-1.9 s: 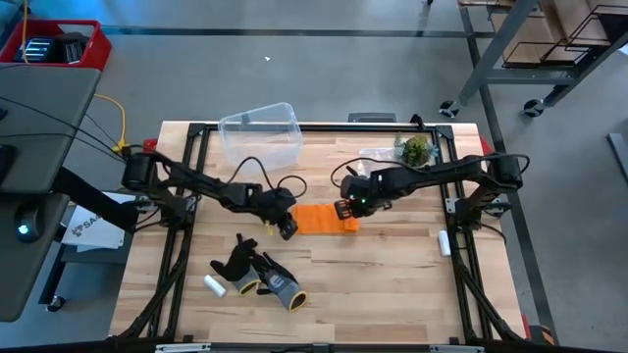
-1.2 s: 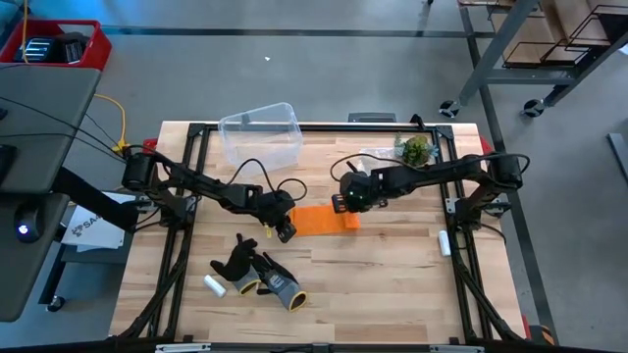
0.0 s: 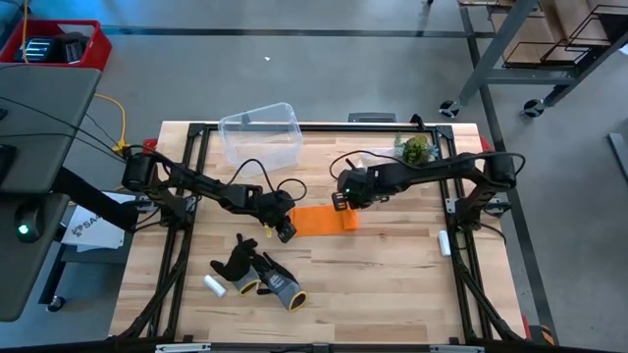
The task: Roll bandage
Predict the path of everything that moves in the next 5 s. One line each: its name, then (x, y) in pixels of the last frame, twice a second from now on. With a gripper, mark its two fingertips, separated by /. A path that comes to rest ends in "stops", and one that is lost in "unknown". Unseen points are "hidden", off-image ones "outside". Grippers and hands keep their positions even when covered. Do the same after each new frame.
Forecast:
orange bandage: (320, 220) (320, 220) (320, 220) (316, 220) (309, 220) (306, 219) (305, 217) (299, 214) stops
robot's left gripper: (292, 228)/(292, 228) (291, 228)/(291, 228) (290, 227)/(290, 227) (288, 226)/(288, 226) (282, 228)/(282, 228) (280, 226)/(280, 226) (279, 214)/(279, 214) (275, 210)/(275, 210) stops
robot's right gripper: (350, 204)/(350, 204) (356, 199)/(356, 199) (362, 209)/(362, 209) (349, 217)/(349, 217) (340, 217)/(340, 217) (333, 216)/(333, 216) (329, 215)/(329, 215) (317, 219)/(317, 219) (306, 214)/(306, 214) (328, 224)/(328, 224) (317, 223)/(317, 223)

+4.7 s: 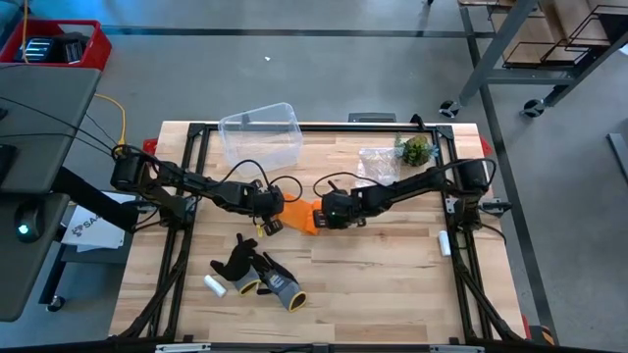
orange bandage: (297, 215) (295, 214) (292, 213) (292, 214) (285, 209) (279, 205) stops
robot's left gripper: (274, 210)/(274, 210) (272, 210)/(272, 210) (272, 210)/(272, 210) (272, 210)/(272, 210) (272, 210)/(272, 210) (263, 205)/(263, 205) (260, 200)/(260, 200) (254, 194)/(254, 194) (257, 197)/(257, 197) (267, 193)/(267, 193) (284, 186)/(284, 186)
robot's right gripper: (327, 226)/(327, 226) (312, 220)/(312, 220) (311, 202)/(311, 202) (318, 219)/(318, 219) (304, 217)/(304, 217) (292, 202)/(292, 202) (294, 204)/(294, 204) (299, 214)/(299, 214) (299, 216)/(299, 216) (294, 205)/(294, 205) (314, 168)/(314, 168)

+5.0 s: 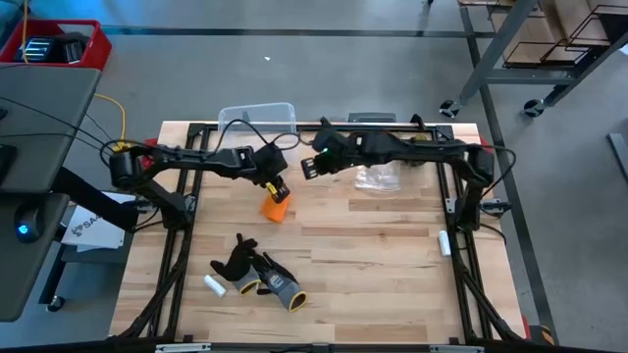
robot's left gripper: (284, 186)/(284, 186) (286, 191)/(286, 191) (287, 199)/(287, 199) (262, 202)/(262, 202) (266, 213)/(266, 213) (272, 222)/(272, 222) (270, 215)/(270, 215) (270, 198)/(270, 198) (254, 201)/(254, 201) (246, 212)/(246, 212) (248, 212)/(248, 212)
robot's right gripper: (314, 168)/(314, 168) (319, 163)/(319, 163) (321, 164)/(321, 164) (322, 164)/(322, 164) (322, 165)/(322, 165) (324, 168)/(324, 168) (324, 169)/(324, 169) (323, 172)/(323, 172) (315, 204)/(315, 204) (295, 216)/(295, 216) (283, 215)/(283, 215)

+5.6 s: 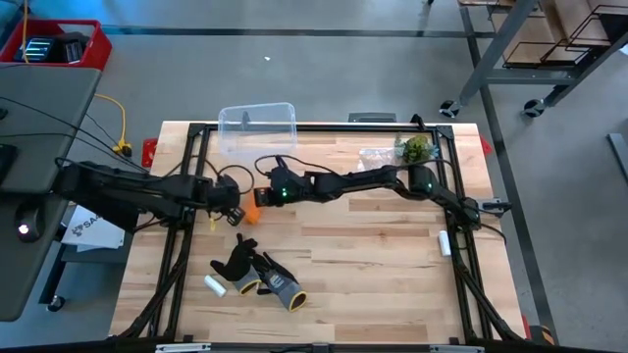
robot's left gripper: (233, 203)/(233, 203) (255, 200)/(255, 200) (261, 201)/(261, 201) (264, 202)/(264, 202) (256, 194)/(256, 194) (261, 208)/(261, 208) (257, 205)/(257, 205) (255, 208)/(255, 208) (254, 209)/(254, 209) (264, 201)/(264, 201) (269, 186)/(269, 186)
robot's right gripper: (259, 199)/(259, 199) (280, 171)/(280, 171) (318, 150)/(318, 150) (319, 150)/(319, 150) (319, 150)/(319, 150) (319, 150)/(319, 150) (318, 150)/(318, 150) (318, 151)/(318, 151) (318, 152)/(318, 152) (318, 147)/(318, 147) (378, 176)/(378, 176)

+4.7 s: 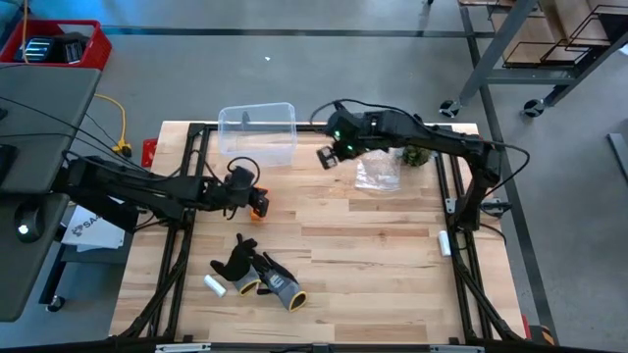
clear plastic bag: (379, 169) (379, 169) (379, 169) (379, 169) (375, 169) (357, 171) (342, 159) (336, 154) (330, 172) (326, 174) (325, 170)
small potted plant: (416, 152) (416, 152) (416, 152) (416, 152) (416, 152) hidden (406, 166) stops
robot's left gripper: (267, 191)/(267, 191) (270, 187)/(270, 187) (271, 191)/(271, 192) (271, 194)/(271, 194) (271, 194)/(271, 194) (275, 197)/(275, 197) (290, 175)/(289, 181) (300, 162)/(299, 171) (303, 172)/(302, 180) (297, 170)/(297, 179) (297, 171)/(296, 179)
robot's right gripper: (333, 152)/(333, 152) (389, 184)/(389, 184) (394, 181)/(394, 181) (392, 172)/(404, 174) (380, 175)/(391, 177) (366, 180)/(367, 180) (352, 158)/(352, 158) (352, 159)/(352, 159) (343, 177)/(343, 177) (341, 174)/(341, 174) (340, 171)/(340, 171)

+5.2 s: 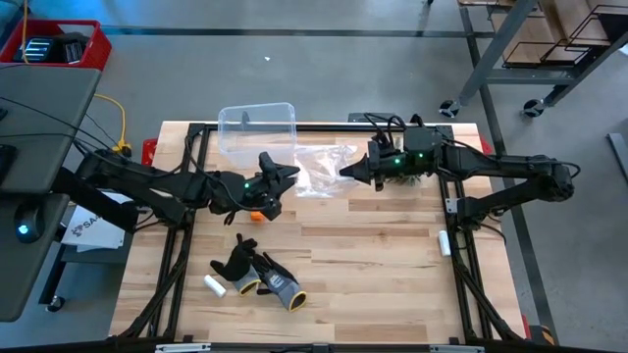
clear plastic bag: (325, 171) (326, 176) (311, 161) (296, 146) (284, 135) (282, 142) (277, 155) (275, 166) (275, 172) stops
robot's left gripper: (300, 170)/(299, 179) (309, 179)/(309, 182) (298, 181)/(298, 181) (282, 156)/(282, 156) (271, 140)/(271, 140) (273, 150)/(273, 150) (272, 164)/(272, 164) (272, 181)/(272, 181) (270, 187)/(270, 187) (272, 187)/(272, 187) (261, 192)/(261, 192)
robot's right gripper: (340, 173)/(340, 173) (339, 176)/(339, 176) (345, 167)/(346, 169) (353, 163)/(351, 156) (331, 147)/(336, 130) (312, 145)/(317, 127) (317, 136)/(323, 120) (330, 136)/(331, 129) (302, 144)/(300, 137) (296, 154)/(294, 150) (308, 146)/(308, 146)

